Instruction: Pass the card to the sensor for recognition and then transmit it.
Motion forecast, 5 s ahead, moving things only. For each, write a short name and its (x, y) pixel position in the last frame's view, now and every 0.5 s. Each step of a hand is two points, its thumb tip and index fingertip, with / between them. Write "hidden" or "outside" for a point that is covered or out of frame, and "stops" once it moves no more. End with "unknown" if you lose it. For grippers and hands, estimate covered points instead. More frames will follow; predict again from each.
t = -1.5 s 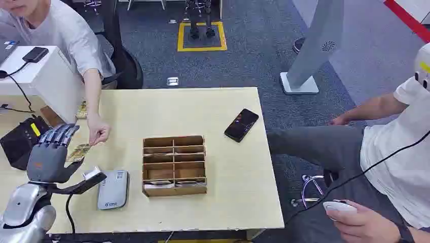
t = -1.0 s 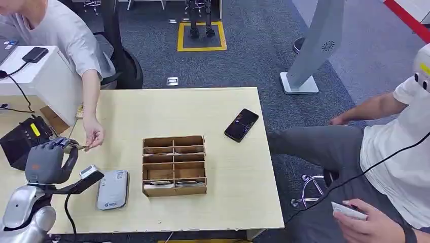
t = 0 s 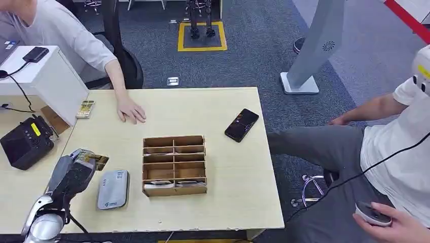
yellow printed card: (93, 160) (98, 167) (103, 174) (105, 176) (104, 175) (106, 180) (110, 186) (106, 177) (72, 135) (54, 111) (64, 110)
grey card reader: (113, 189) (113, 189) (113, 189) (113, 189) (113, 189) (113, 189) (113, 189) (115, 189) (121, 188) (125, 187) (125, 187)
white handheld controller: (374, 215) (363, 210) (352, 206) (345, 211) (339, 222) (335, 225) (338, 223) (352, 207) (341, 192) (329, 177) (347, 166)
left robot hand: (87, 163)/(83, 152) (93, 170)/(88, 159) (98, 177)/(94, 166) (100, 179)/(96, 168) (99, 178)/(95, 167) (102, 183)/(99, 173) (105, 189)/(103, 178) (102, 180)/(98, 170) (72, 135)/(60, 128) (57, 109)/(39, 103) (64, 119)/(44, 100)
human hand on the left: (124, 121)/(135, 124) (125, 123)/(136, 125) (126, 125)/(137, 127) (128, 126)/(139, 129) (132, 128)/(142, 130) (132, 128)/(142, 130) (132, 128)/(143, 130) (132, 127)/(143, 130) (132, 126)/(141, 129) (120, 116)/(126, 124) (110, 113)/(116, 120)
human hand with wristwatch on the right: (372, 204)/(353, 216) (361, 200)/(344, 211) (350, 196)/(334, 207) (342, 201)/(327, 212) (335, 212)/(323, 225) (331, 215)/(321, 228) (335, 214)/(323, 225) (354, 197)/(333, 204) (339, 180)/(322, 190) (325, 166)/(312, 175) (345, 156)/(330, 162)

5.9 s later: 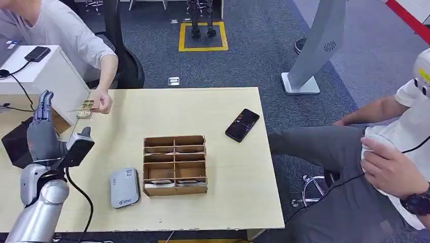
white handheld controller: (378, 147) (390, 142) (384, 148) (379, 151) (371, 151) (361, 150) (355, 152) (350, 154) (347, 155) (349, 150) (348, 148)
left robot hand: (75, 136)/(52, 93) (138, 153)/(128, 111) (146, 172)/(153, 136) (145, 182)/(161, 150) (143, 182)/(159, 149) (147, 180)/(158, 143) (149, 179)/(156, 140) (151, 179)/(155, 138) (149, 172)/(148, 130) (150, 172)/(149, 131) (153, 170)/(151, 129)
human hand on the left: (92, 109)/(96, 111) (88, 103)/(89, 109) (90, 100)/(93, 104) (91, 97)/(94, 101) (90, 97)/(94, 102) (88, 98)/(93, 103) (88, 101)/(91, 105) (87, 104)/(89, 108) (83, 105)/(86, 112) stops
human hand with wristwatch on the right: (380, 138)/(361, 140) (380, 129)/(380, 143) (372, 137)/(374, 150) (364, 141)/(368, 153) (362, 142)/(359, 151) (363, 144)/(346, 148) (360, 145)/(339, 148) (355, 146)/(333, 150) (353, 147)/(330, 151) (355, 142)/(332, 146) (355, 141)/(331, 144)

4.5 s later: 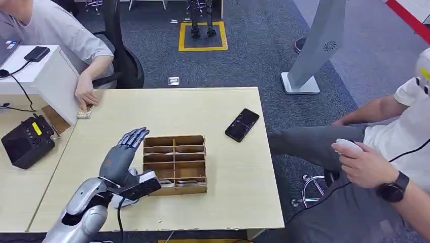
white handheld controller: (349, 150) (348, 148) (347, 147) (346, 147) (347, 148) (348, 149) (349, 149) (350, 149) (350, 149) (365, 145) (367, 147)
left robot hand: (150, 172)/(149, 131) (153, 170)/(151, 129) (155, 169)/(153, 127) (155, 168)/(153, 127) (155, 166)/(153, 130) (154, 160)/(155, 136) (154, 163)/(154, 133) (155, 165)/(153, 129) (155, 166)/(153, 127) (155, 166)/(153, 127) (154, 163)/(147, 121)
human hand on the left: (81, 105)/(85, 112) (80, 107)/(86, 110) (79, 109)/(87, 109) (76, 111)/(83, 113) (75, 113)/(82, 116) (77, 116)/(83, 118) stops
human hand with wristwatch on the right: (355, 142)/(332, 146) (355, 141)/(331, 144) (354, 140)/(330, 142) (353, 140)/(330, 143) (353, 141)/(330, 145) (353, 142)/(333, 147) (355, 142)/(333, 146) (356, 142)/(333, 145) (357, 142)/(333, 144) (373, 139)/(348, 141) (375, 141)/(349, 142)

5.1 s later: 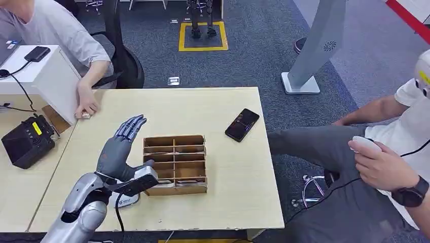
white handheld controller: (366, 148) (357, 144) (347, 140) (342, 141) (345, 141) (352, 138) (360, 135) (367, 133) (367, 131) (363, 130) (358, 128)
left robot hand: (153, 162)/(146, 119) (154, 166)/(148, 123) (154, 170)/(150, 127) (158, 168)/(160, 129) (159, 168)/(162, 130) (156, 168)/(161, 130) (153, 169)/(160, 130) (151, 170)/(159, 130) (153, 173)/(164, 133) (156, 174)/(168, 135) (160, 173)/(171, 134)
human hand on the left: (78, 116)/(86, 115) (82, 113)/(88, 113) (85, 109)/(89, 111) (89, 105)/(92, 111) (91, 103)/(94, 110) (91, 102)/(94, 109) stops
human hand with wristwatch on the right: (374, 142)/(349, 143) (364, 139)/(341, 140) (353, 136)/(333, 136) (348, 137)/(327, 137) (350, 138)/(331, 138) (357, 135)/(338, 136) (363, 132)/(345, 132) (368, 130)/(352, 129) (368, 129)/(351, 128) (365, 128)/(348, 127) (360, 126)/(344, 125)

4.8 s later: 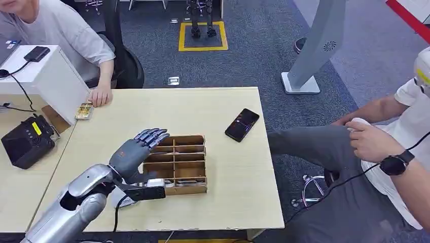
white handheld controller: (361, 128) (353, 130) (353, 130) (353, 131) (353, 132) (354, 133) (354, 133) (358, 132) (364, 130) (370, 128) (306, 136)
left robot hand: (157, 174)/(169, 135) (165, 171)/(174, 132) (163, 171)/(172, 132) (161, 171)/(171, 132) (159, 171)/(169, 132) (158, 164)/(165, 139) (157, 158)/(161, 146) outside outside outside (92, 74)/(93, 64)
human hand on the left: (89, 101)/(95, 107) (89, 101)/(94, 107) (89, 101)/(94, 107) (89, 101)/(94, 106) (89, 101)/(93, 106) (88, 102)/(93, 109) (88, 103)/(92, 112) (88, 94)/(92, 104) (89, 81)/(92, 93) (89, 69)/(92, 82) (62, 48)/(64, 56)
human hand with wristwatch on the right: (363, 125)/(346, 124) (357, 127)/(340, 127) (357, 128)/(340, 128) (357, 129)/(340, 129) (357, 130)/(341, 130) (358, 130)/(341, 131) (358, 130)/(342, 131) (364, 128)/(346, 131) (371, 124)/(351, 130) (378, 121)/(355, 129) (314, 130)/(293, 138)

